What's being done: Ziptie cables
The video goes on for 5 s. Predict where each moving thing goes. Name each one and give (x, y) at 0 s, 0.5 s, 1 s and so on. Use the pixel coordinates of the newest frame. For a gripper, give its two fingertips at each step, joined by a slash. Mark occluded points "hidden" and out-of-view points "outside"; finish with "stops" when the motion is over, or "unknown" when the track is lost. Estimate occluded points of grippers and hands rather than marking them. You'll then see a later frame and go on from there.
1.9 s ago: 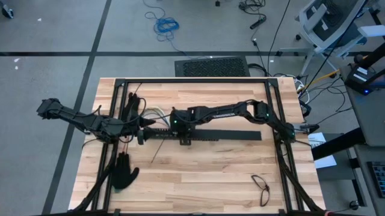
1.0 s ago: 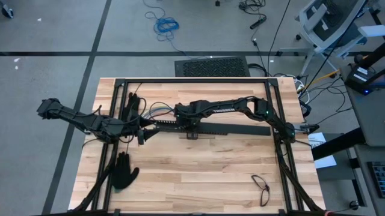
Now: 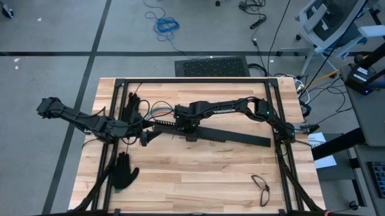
black slotted cable duct: (212, 134) (211, 134) (209, 136) (207, 139) (202, 148) stops
black zip tie: (176, 128) (172, 128) (169, 126) (166, 126) (160, 128) (160, 123) stops
robot's left gripper: (158, 124)/(162, 133) (158, 122)/(164, 130) (158, 124)/(165, 130) (166, 129)/(170, 133) (161, 125)/(164, 130) (162, 128)/(166, 133) (167, 130)/(170, 136) (168, 132)/(172, 139) (167, 142)/(166, 151) (156, 136)/(156, 144) (154, 135)/(155, 143)
robot's right gripper: (188, 132)/(188, 129) (186, 130)/(186, 130) (184, 132)/(184, 131) (183, 133)/(183, 133) (181, 134)/(181, 134) (178, 131)/(178, 131) (182, 132)/(182, 131) (179, 121)/(180, 120) (175, 91)/(180, 88) (171, 110)/(179, 107) (169, 111)/(178, 109)

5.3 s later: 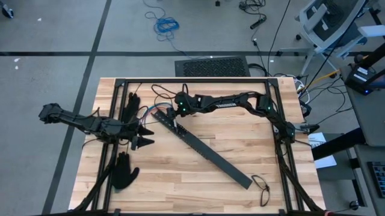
black zip tie: (158, 121) (158, 121) (158, 122) (156, 124) (161, 134) (159, 142) (160, 144) (162, 142) (164, 140) stops
robot's left gripper: (154, 135)/(155, 143) (154, 134)/(155, 143) (154, 133)/(155, 141) (154, 130)/(156, 138) (153, 128)/(156, 136) stops
robot's right gripper: (167, 113)/(175, 112) (168, 111)/(173, 110) (169, 111)/(169, 111) (163, 111)/(163, 111) (169, 119)/(169, 119) (170, 124)/(172, 122) (170, 128)/(174, 121) (170, 129)/(174, 121) (171, 124)/(176, 116) (169, 108)/(175, 101) (189, 121)/(192, 114)

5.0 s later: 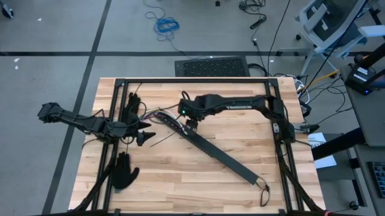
black slotted cable duct: (205, 146) (205, 146) (205, 146) (206, 144) (209, 133) (212, 123) (214, 116) (213, 111) (213, 108) stops
black zip tie: (165, 138) (165, 138) (165, 138) (166, 136) (172, 128) (178, 120) (183, 114) (186, 112) stops
robot's left gripper: (152, 126)/(156, 135) (151, 127)/(156, 136) (151, 129)/(156, 137) (151, 128)/(156, 136) (151, 126)/(156, 134) (150, 125)/(156, 132) (152, 120)/(157, 127) (160, 109)/(167, 115) (171, 95)/(177, 105) (179, 91)/(182, 97) (161, 89)/(168, 96)
robot's right gripper: (189, 121)/(192, 114) (192, 134)/(192, 134) (192, 153)/(192, 153) (202, 155)/(202, 155) (207, 145)/(207, 145) (210, 128)/(210, 128) (212, 122)/(212, 122) (213, 115)/(213, 115) (213, 109)/(213, 109) (215, 94)/(215, 94) (214, 92)/(215, 92)

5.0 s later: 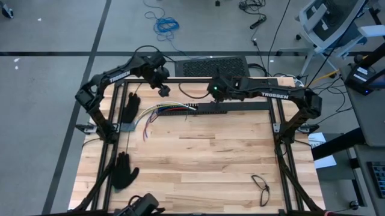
robot's left gripper: (161, 89)/(168, 96) (163, 86)/(169, 95) (166, 88)/(171, 95) (168, 92)/(171, 96) (172, 96)/(172, 97) (171, 96)/(174, 100) (174, 96)/(176, 101) (170, 98)/(173, 103) (170, 101)/(172, 106) (166, 102)/(167, 104) (164, 104)/(164, 104)
robot's right gripper: (214, 92)/(215, 92) (220, 87)/(221, 86) stops

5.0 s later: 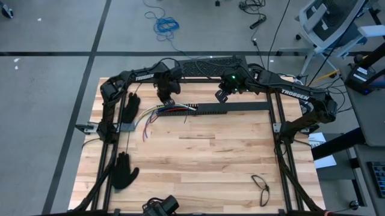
robot's left gripper: (164, 104)/(164, 104) (160, 102)/(160, 102) (154, 94)/(156, 96) (146, 100)/(151, 104) (149, 101)/(152, 104) (150, 105)/(153, 108) (151, 103)/(154, 106) (152, 106)/(155, 109) stops

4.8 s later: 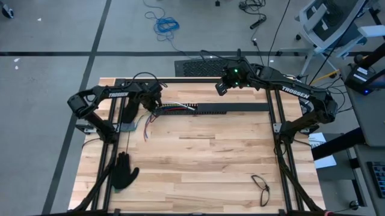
robot's left gripper: (153, 109)/(154, 109) (154, 106)/(154, 106) (153, 105)/(153, 105) (151, 110)/(151, 110) (147, 116)/(147, 116) (146, 116)/(147, 116) (147, 98)/(147, 98) (150, 103)/(150, 103) (154, 109)/(154, 109) (142, 113)/(142, 113) (148, 102)/(148, 102)

